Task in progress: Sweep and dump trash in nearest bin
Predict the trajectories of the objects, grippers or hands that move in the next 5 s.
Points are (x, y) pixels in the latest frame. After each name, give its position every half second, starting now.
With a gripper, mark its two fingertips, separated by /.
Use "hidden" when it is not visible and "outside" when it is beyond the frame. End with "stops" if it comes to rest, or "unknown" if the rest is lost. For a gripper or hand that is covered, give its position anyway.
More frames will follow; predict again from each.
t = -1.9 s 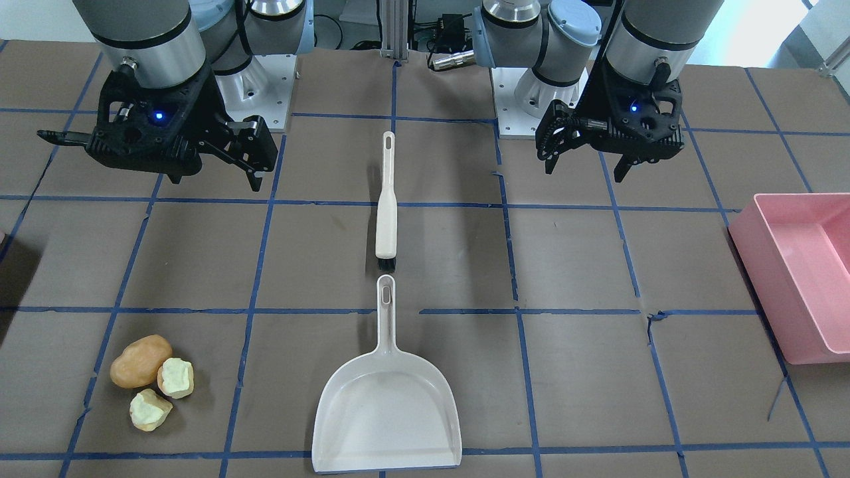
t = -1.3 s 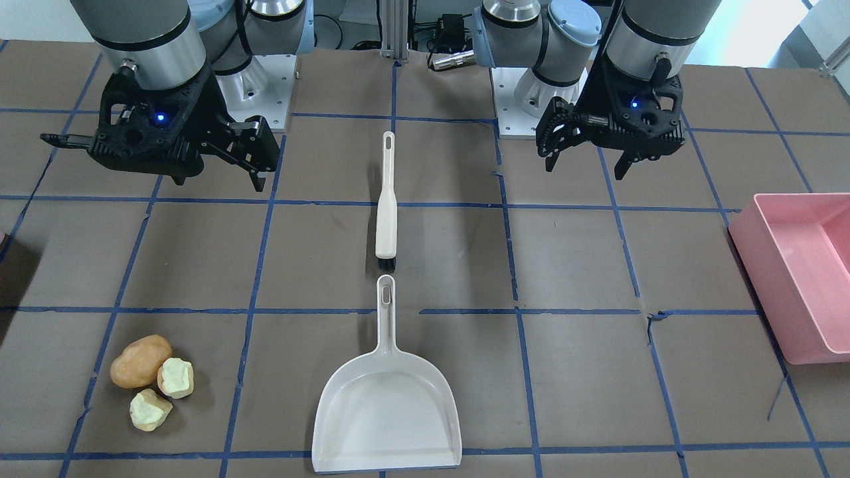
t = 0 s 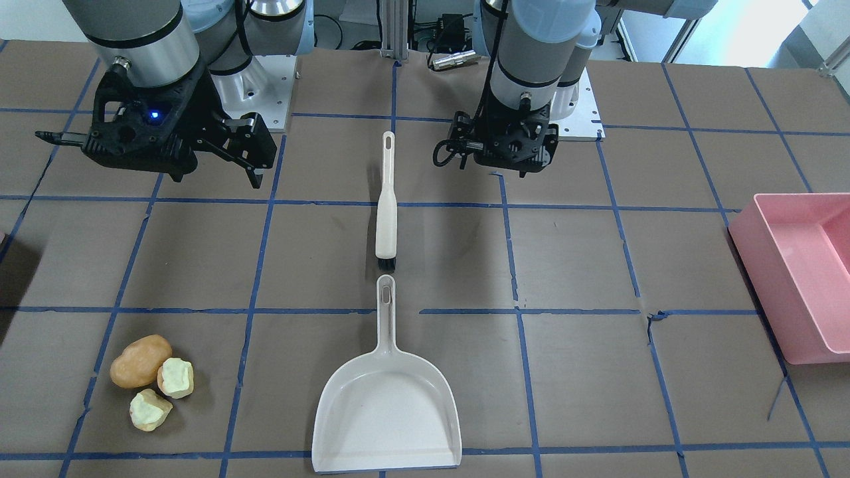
white hand brush with black bristles: (386, 207) (386, 207) (386, 207) (386, 207) (386, 207) (386, 207) (385, 204) (374, 206) (379, 190) (393, 171) (445, 183)
robot's left gripper: (517, 172)/(463, 165) (462, 178)/(414, 173) (427, 175)/(382, 170) (416, 170)/(374, 164) (413, 168)/(372, 162) (405, 168)/(365, 162) (399, 169)/(373, 165) (390, 171)/(378, 169) (392, 159)/(380, 157) (405, 129)/(392, 127) (453, 136)/(437, 134)
robot's right gripper: (256, 183)/(185, 177) (254, 181)/(183, 175) (255, 183)/(184, 177) (254, 183)/(183, 176) (254, 182)/(183, 177) (253, 182)/(182, 177) (253, 182)/(181, 177) (253, 182)/(181, 177) (242, 195)/(170, 194) (282, 232)/(217, 236) (344, 267)/(288, 273)

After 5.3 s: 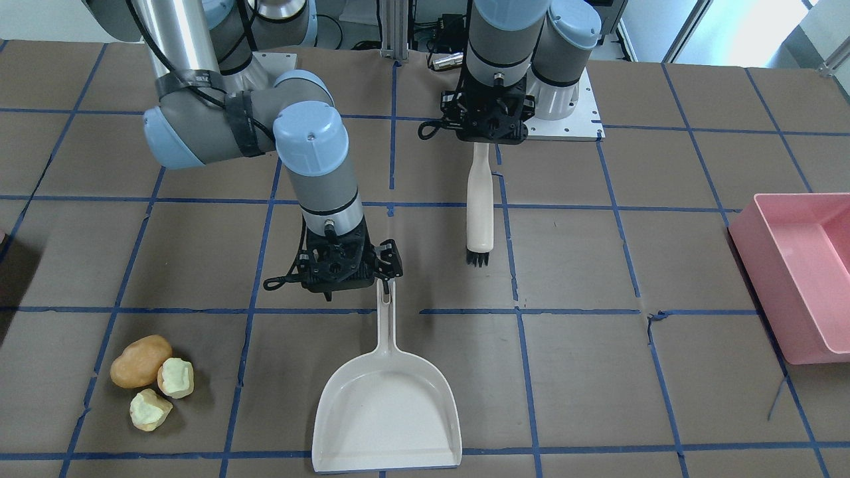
white hand brush with black bristles: (479, 191) (503, 190) (520, 189) (521, 188) (522, 186) (505, 203) (481, 229) (418, 275) (343, 321) (294, 336) (260, 344)
white dustpan: (386, 401) (386, 401) (387, 401) (387, 403) (388, 404) (305, 392) (184, 374) (93, 348) (35, 328) (35, 338) (39, 347)
robot's left gripper: (488, 136)/(473, 135) (518, 131)/(503, 130) (521, 126)/(506, 126) (525, 124)/(510, 125) (524, 125)/(509, 125) (524, 123)/(509, 123) (502, 157)/(487, 156) (433, 206)/(418, 205) (350, 255)/(334, 254) (301, 271)/(285, 269) (273, 266)/(257, 264)
robot's right gripper: (384, 289)/(332, 295) (403, 302)/(352, 307) (410, 308)/(360, 313) (404, 310)/(366, 314) (393, 314)/(376, 316) (328, 303)/(308, 305) (185, 272)/(161, 278) (32, 241)/(7, 253) outside outside outside

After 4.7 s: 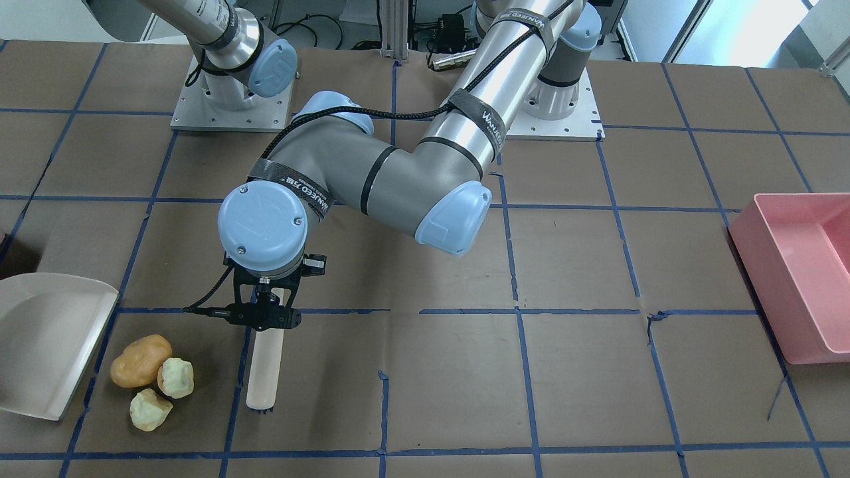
white hand brush with black bristles: (270, 344) (250, 345) (230, 346) (210, 345) (186, 330) (162, 315) (143, 306) (142, 314) (151, 322) (172, 331) (193, 341)
white dustpan: (35, 343) (43, 350) (51, 358) (59, 365) (62, 365) (65, 365) (68, 365) (70, 365) (72, 365) (76, 364) (80, 364)
brown potato: (141, 361) (141, 361) (141, 361) (139, 359) (128, 344) (117, 329) (109, 317) (112, 317) (115, 317) stops
pale yellow food chunk: (175, 378) (175, 378) (174, 378) (172, 377) (156, 369) (141, 360) (129, 353) (132, 353) stops
robot's left gripper: (288, 270)/(272, 268) (261, 262)/(245, 261) (245, 267)/(229, 266) (232, 282)/(216, 280) (212, 268)/(196, 266) (199, 264)/(184, 261) (168, 244)/(152, 241) (162, 239)/(146, 236) (200, 290)/(184, 288) (231, 307)/(216, 306) (229, 290)/(215, 289)

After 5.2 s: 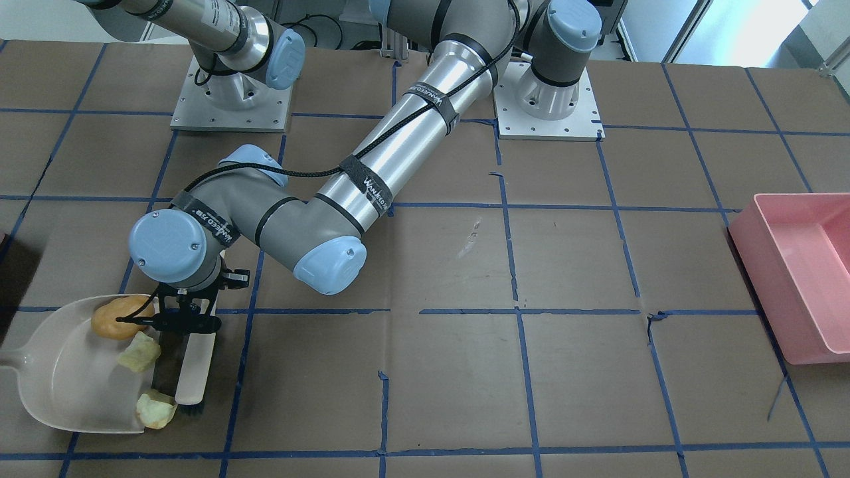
white hand brush with black bristles: (201, 344) (187, 345) (185, 350) (185, 355) (186, 355) (189, 352) (210, 345) (223, 339) (219, 338) (214, 336) (205, 333)
robot's left gripper: (223, 285)/(208, 284) (211, 282)/(196, 281) (207, 291)/(191, 289) (210, 295)/(194, 294) (209, 296)/(194, 294) (213, 285)/(197, 283) (238, 279)/(223, 278) (245, 276)/(230, 276) (240, 274)/(224, 274) (234, 273)/(219, 273) (227, 273)/(211, 273)

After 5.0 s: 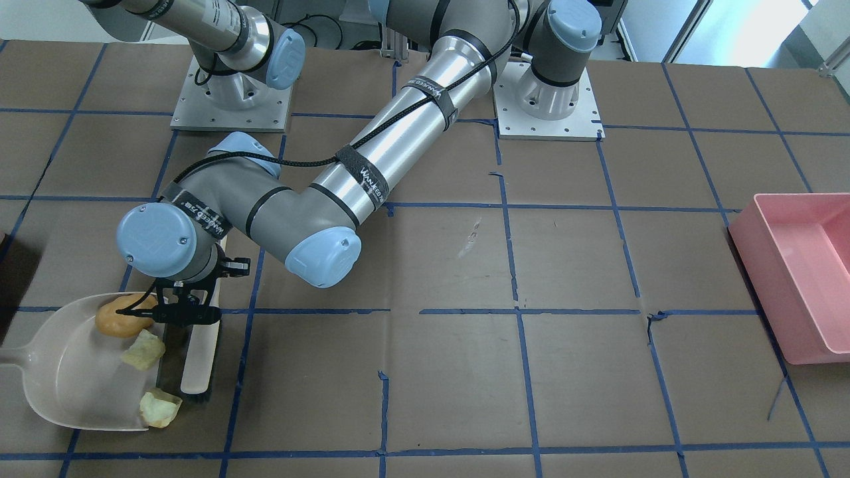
white hand brush with black bristles: (205, 333) (202, 332) (199, 334) (194, 335) (175, 325) (155, 314) (149, 311) (180, 327) (212, 343) (279, 332) (407, 274)
white dustpan: (86, 361) (86, 361) (86, 361) (86, 361) (87, 361) (88, 361) (89, 362) (87, 363) (86, 365) (68, 356) (20, 327)
brown potato: (126, 315) (126, 315) (126, 315) (125, 315) (114, 317) (104, 320) (95, 322) (94, 324) (94, 326) (75, 316) (25, 283)
pale yellow food chunk: (143, 351) (143, 351) (143, 351) (143, 350) (137, 348) (131, 346) (126, 345) (126, 351) (125, 357) (99, 352) (28, 327)
pale yellow food chunk: (159, 408) (159, 408) (159, 408) (156, 407) (141, 400) (126, 394) (114, 389) (111, 389) (109, 389) (81, 381) (7, 359)
robot's left gripper: (226, 273)/(211, 272) (225, 270)/(209, 270) (225, 272)/(210, 271) (221, 275)/(206, 274) (209, 277)/(194, 273) (198, 273)/(184, 268) (189, 259)/(177, 252) (174, 243)/(161, 234) (200, 271)/(184, 265) (299, 273)/(280, 271) (395, 212)/(379, 212)

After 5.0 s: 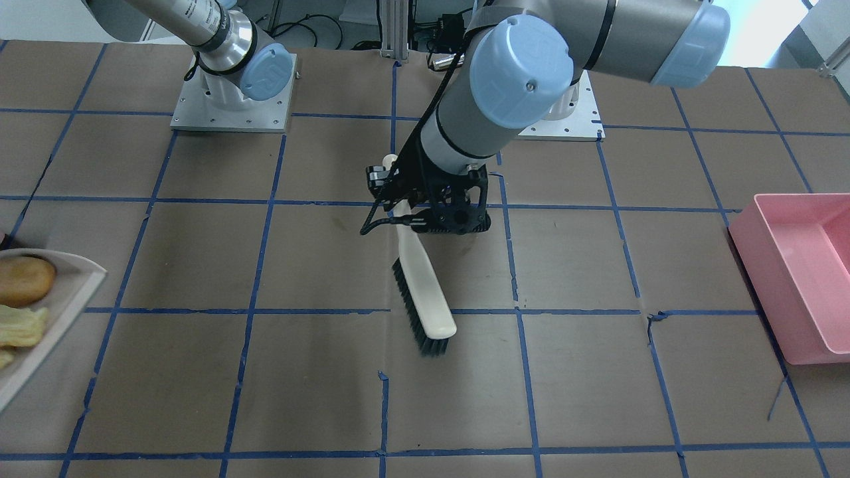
white hand brush with black bristles: (417, 270) (463, 220) (433, 201) (417, 199) (400, 197) (396, 192) (392, 187) (390, 187) (394, 193) (397, 200) (398, 203)
white dustpan: (16, 325) hidden hidden hidden hidden hidden hidden hidden hidden (27, 376) (27, 376)
robot's left gripper: (401, 207)/(385, 208) (452, 166)/(438, 168) (425, 150)/(412, 151) (403, 152)/(390, 153) (396, 149)/(384, 150) (396, 148)/(384, 148) (393, 146)/(381, 145) (397, 144)/(384, 143) (404, 146)/(391, 145) (403, 151)/(391, 151) (402, 152)/(390, 152)

